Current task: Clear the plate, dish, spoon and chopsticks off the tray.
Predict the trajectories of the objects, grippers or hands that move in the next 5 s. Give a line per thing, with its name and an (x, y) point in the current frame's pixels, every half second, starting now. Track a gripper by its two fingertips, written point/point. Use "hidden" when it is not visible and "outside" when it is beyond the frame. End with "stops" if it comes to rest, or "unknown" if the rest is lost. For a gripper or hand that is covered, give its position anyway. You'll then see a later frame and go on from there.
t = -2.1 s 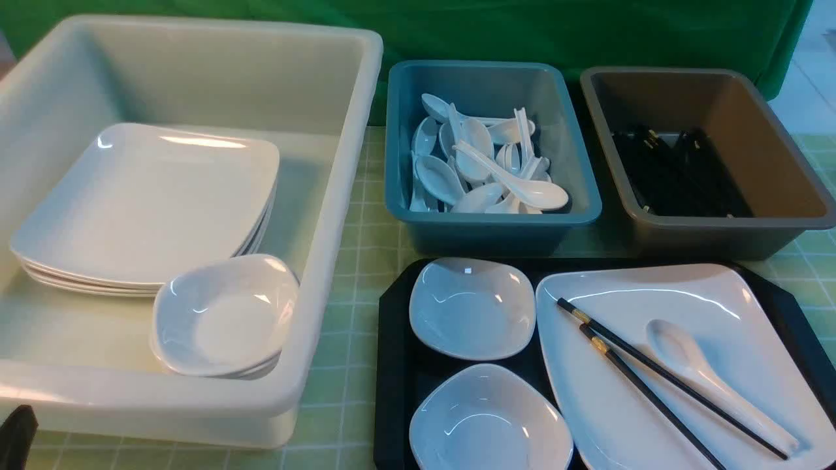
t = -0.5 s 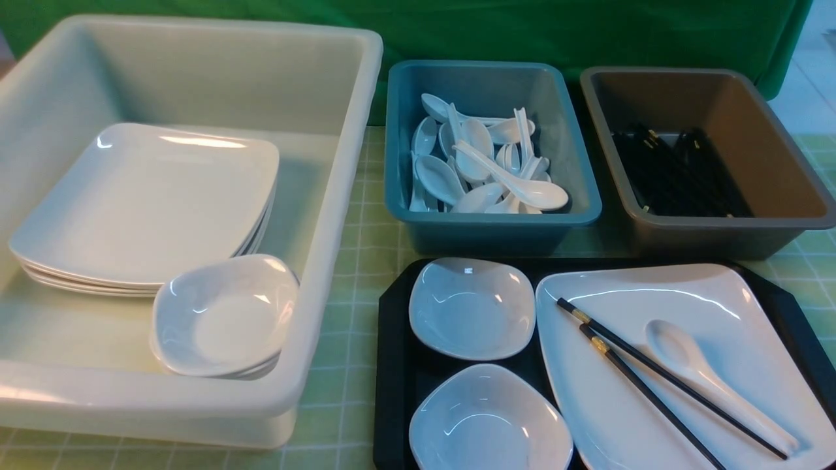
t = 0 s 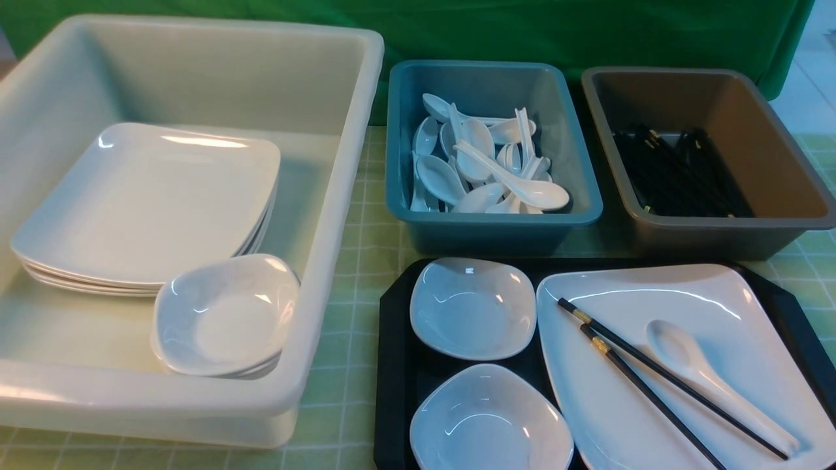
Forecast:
black chopstick with gold band: (673, 379) (673, 379) (673, 379) (675, 384) (677, 390) (672, 375) (683, 273) (684, 155) (687, 162) (690, 168) (692, 172)
black chopstick with gold band: (656, 399) (656, 399) (656, 399) (668, 401) (684, 402) (680, 384) (688, 281) (687, 161) (686, 166) (685, 171) (684, 174)
robot's left gripper: outside (145, 341)/(146, 341) (150, 347)/(150, 347) (147, 344)/(148, 344) (200, 316)/(201, 316) (379, 314)/(379, 314) (491, 301)/(491, 301) (505, 271)/(505, 272) (500, 300)/(501, 300) (497, 312)/(497, 312) (482, 333)/(482, 333)
robot's right gripper: outside outside (623, 388)/(644, 348) (592, 397)/(614, 351) (617, 387)/(620, 384) (597, 364)/(600, 361) (575, 267)/(578, 264) (628, 33)/(632, 31) (629, 72)/(645, 66) (703, 113)/(705, 112) (709, 393)/(744, 366)

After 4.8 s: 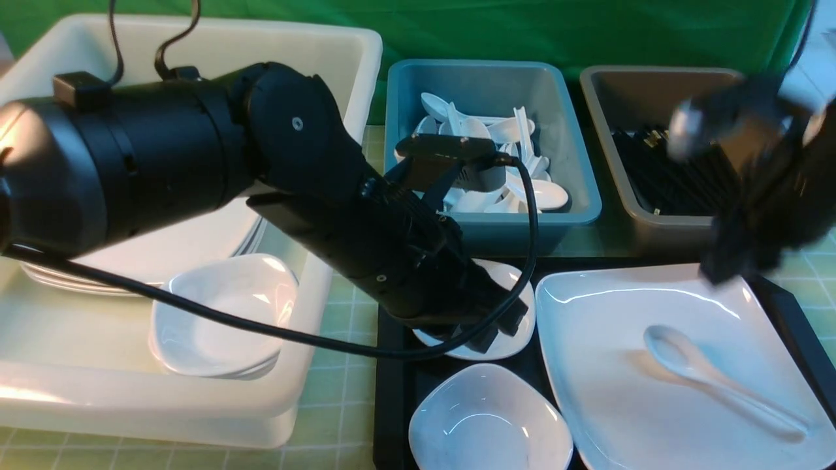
white soup spoon: (718, 376) (718, 364) (671, 235) (560, 47) (530, 124) (512, 170) stops
small white dish: (490, 427) (490, 427) (490, 427) (490, 427) (490, 427) (490, 427) (498, 426) (485, 412) (252, 226) (205, 259) (219, 306)
robot's left gripper: (487, 324)/(487, 324) (479, 338)/(480, 338) (474, 333)/(474, 334) (481, 185)/(482, 185) (467, 321)/(472, 323) (434, 371)/(474, 398) (455, 394)/(469, 403) (441, 381)/(444, 383) (161, 129)/(165, 129) (129, 273)/(132, 272) (61, 224)/(115, 215)
robot's right gripper: (710, 280)/(728, 270) (716, 422)/(751, 390) (684, 268)/(693, 262) (526, 71)/(537, 69) (547, 110)/(553, 108) (690, 140)/(692, 139) (781, 99)/(784, 97) (786, 99)/(790, 96) (582, 128)/(583, 126) (304, 273)/(305, 272) (544, 171)/(544, 170)

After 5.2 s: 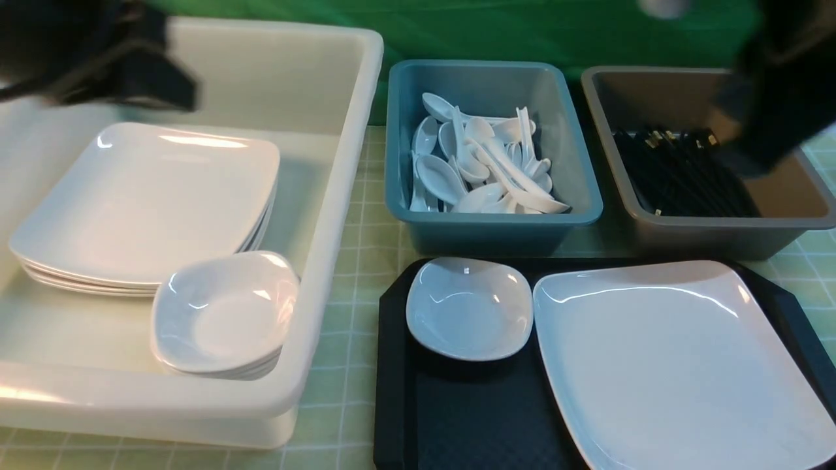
small white dish: (469, 308) (469, 308) (469, 302) (410, 235) (262, 91) (232, 149) (231, 256) (231, 299) (231, 299) (209, 312) (213, 311)
robot's left gripper: (154, 92)/(176, 91) (471, 279)/(490, 305) (479, 308)/(503, 360) (492, 317)/(494, 321) (406, 87)/(409, 89) (229, 229)/(232, 230) (250, 212)/(299, 231) (366, 204)/(368, 205) (219, 258)/(220, 258) (171, 310)/(172, 310) (305, 177)/(306, 177)
robot's right gripper: (719, 121)/(720, 119) outside outside (767, 296)/(768, 296) (737, 141)/(738, 141) (514, 237)/(514, 236) (552, 245)/(553, 243) (761, 190)/(764, 187) (796, 167)/(800, 164) (792, 168)/(796, 164) (792, 174)/(796, 170)

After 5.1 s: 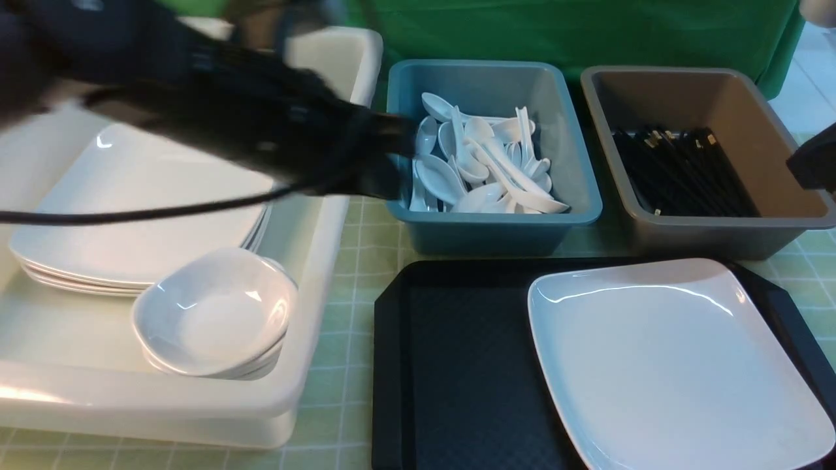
large white square plate: (677, 367) (677, 367) (677, 367) (644, 347) (611, 328) (444, 260) (242, 179) (87, 124) (117, 170) (138, 192) (151, 201)
robot's left gripper: (386, 176)/(387, 176) (526, 246)/(554, 248) (527, 290)/(572, 296) (562, 317)/(574, 319) (559, 203)/(560, 203) outside outside outside outside outside (78, 29)/(83, 28)
robot's right gripper: (798, 184)/(801, 182) outside (825, 295)/(826, 294) (819, 285)/(820, 284) (815, 251)/(816, 250) (759, 144)/(760, 143) (462, 48)/(463, 47) (321, 103)/(322, 102) (312, 109)/(313, 108) (309, 118)/(310, 117) (384, 59)/(385, 59)

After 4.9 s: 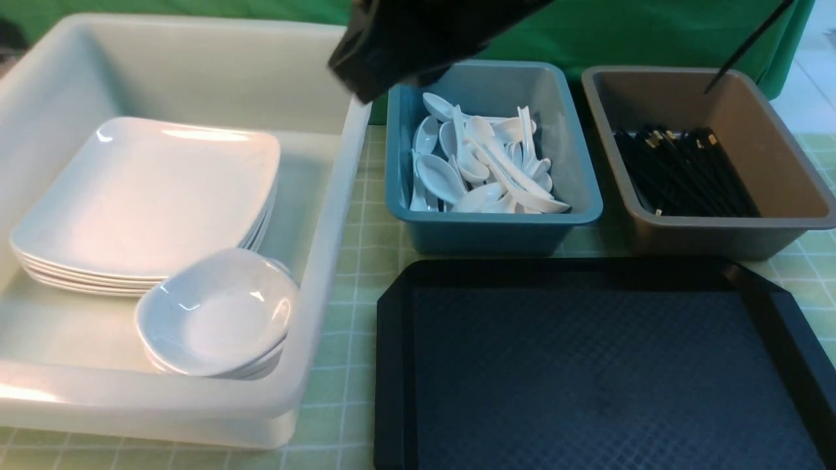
robot's left gripper: (5, 47)/(21, 39) (189, 7)/(189, 7) outside outside outside outside (10, 433)/(11, 433) (9, 425)/(9, 425) stops
robot's right gripper: (342, 99)/(343, 98) outside outside outside outside outside outside outside outside outside outside

